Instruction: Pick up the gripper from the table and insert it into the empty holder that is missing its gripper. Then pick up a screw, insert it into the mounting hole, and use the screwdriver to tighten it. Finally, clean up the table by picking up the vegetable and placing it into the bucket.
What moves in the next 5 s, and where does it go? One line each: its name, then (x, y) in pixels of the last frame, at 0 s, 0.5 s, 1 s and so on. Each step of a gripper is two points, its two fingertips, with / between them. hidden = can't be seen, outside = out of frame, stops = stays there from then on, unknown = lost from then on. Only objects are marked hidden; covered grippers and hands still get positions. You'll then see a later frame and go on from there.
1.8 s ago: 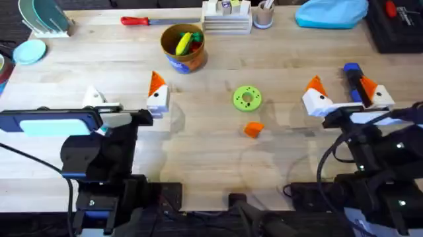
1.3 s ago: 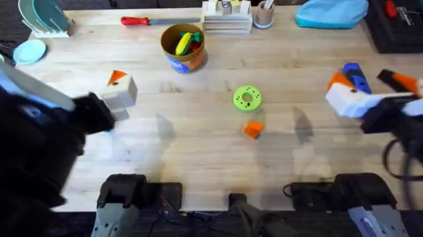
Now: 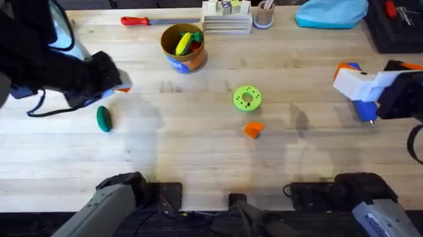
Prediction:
left gripper: (71, 95)/(124, 92) (131, 63)/(198, 57) (161, 39)/(233, 48) (169, 37)/(238, 65) (170, 81)/(227, 105) (174, 89)/(227, 114) stops
right gripper: (340, 64)/(386, 64) (328, 102)/(377, 102) (324, 117)/(373, 117) (324, 117)/(373, 117) (324, 117)/(373, 117) (324, 117)/(374, 117) (325, 117)/(375, 117) (297, 119)/(335, 111) (268, 122)/(295, 106) (248, 126)/(267, 111) (250, 126)/(261, 118)

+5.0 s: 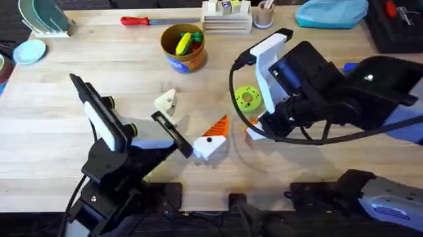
orange gripper finger: (254, 130) (258, 103) (266, 71) (235, 71) (209, 83) (195, 96) (189, 97) (183, 98) (180, 100) (182, 101) (184, 101)
left gripper: (174, 89)/(227, 114) (174, 89)/(227, 114) (174, 89)/(227, 114) (174, 89)/(227, 114) (175, 89)/(228, 115) (178, 91)/(231, 119) (175, 90)/(227, 116) (173, 89)/(225, 113) (177, 89)/(225, 113) (190, 91)/(227, 114) (199, 92)/(229, 116)
right gripper: (250, 126)/(261, 118) (257, 99)/(263, 96) (266, 66)/(269, 66) (233, 66)/(235, 75) (210, 77)/(211, 89) (198, 88)/(200, 100) (193, 88)/(194, 101) (184, 89)/(187, 102) (178, 89)/(183, 103) (178, 89)/(186, 101) (181, 80)/(189, 92)

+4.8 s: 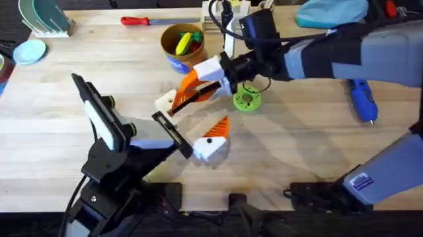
orange gripper finger: (183, 101) (185, 101) (194, 107) (195, 107) stops
left gripper: (198, 92)/(228, 115) (201, 93)/(229, 117) (212, 101)/(236, 130) (213, 103)/(237, 133) (215, 104)/(237, 135) stops
right gripper: (178, 89)/(188, 100) (185, 67)/(192, 80) (215, 47)/(229, 60) (225, 64)/(236, 70) (234, 80)/(243, 80) (243, 96)/(251, 90) (245, 93)/(249, 90) (248, 83)/(251, 80) (236, 64)/(239, 62) (185, 90)/(188, 88) (186, 101)/(190, 98)

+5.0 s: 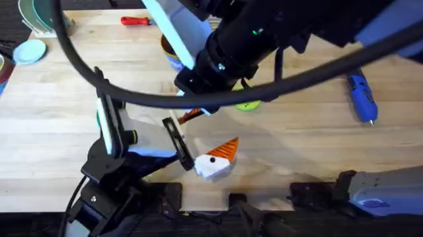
orange gripper finger: (198, 109) (198, 109) (198, 109) (198, 109) (198, 109) (198, 109) (208, 122) stops
small black screw: hidden hidden hidden hidden (184, 107) (184, 107) (194, 124) stops
left gripper: (216, 105)/(238, 137) (216, 105)/(238, 137) (216, 105)/(238, 137) (216, 105)/(238, 137) (216, 105)/(238, 137) (216, 105)/(238, 137) (225, 119)/(227, 121) stops
right gripper: (186, 101)/(190, 98) (183, 106)/(186, 103) (183, 108)/(186, 105) (181, 106)/(187, 96) (246, 74)/(264, 54) (278, 113)/(310, 84) (271, 140)/(293, 108) (286, 96)/(306, 74) (321, 80)/(343, 67) (342, 81)/(363, 72) (344, 80)/(362, 74)

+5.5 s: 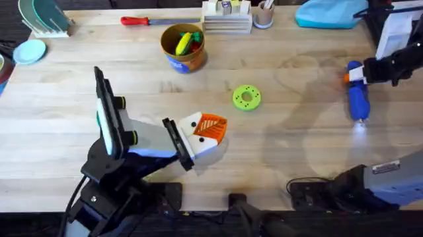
blue electric screwdriver: (358, 92) (384, 70) (374, 56) (310, 53) (246, 49) (205, 48) (197, 52) (193, 55) (193, 55) (197, 52) (216, 29)
right gripper: (346, 79)/(361, 76) (374, 55)/(389, 56) (364, 39)/(380, 39) (299, 34)/(315, 27) (235, 29)/(250, 15) (191, 33)/(206, 14) (181, 45)/(195, 27) (177, 49)/(189, 32) (177, 49)/(189, 32) (181, 44)/(194, 28) (201, 19)/(216, 5)

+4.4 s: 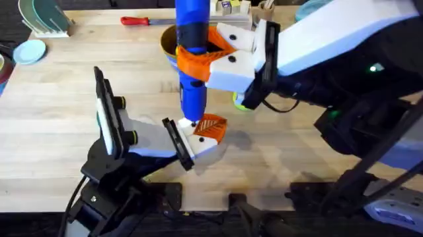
orange gripper finger: (208, 122) (208, 122) (208, 122) (208, 122) (208, 122) (208, 122) (180, 108) (151, 93) (127, 88) hidden (77, 113)
small black screw: (194, 124) (194, 124) (194, 124) (194, 124) (194, 124) (194, 124) (163, 109) (133, 94) hidden hidden hidden
blue electric screwdriver: (193, 56) (212, 34) (250, 37) (301, 57) (301, 71) stops
left gripper: (225, 119)/(227, 121) (225, 119)/(227, 121) (225, 119)/(227, 121) (225, 119)/(227, 121) (225, 119)/(227, 121) (225, 119)/(227, 121) (198, 101)/(215, 109) (170, 83)/(204, 96) (137, 82)/(183, 90) (118, 98)/(161, 89) (93, 112)/(127, 92)
right gripper: (177, 49)/(189, 32) (197, 24)/(212, 10) (239, 33)/(250, 19) (296, 65)/(299, 51) (295, 78)/(297, 64) (282, 96)/(290, 59) (266, 93)/(280, 61) (251, 90)/(270, 63) (244, 88)/(265, 62) stops

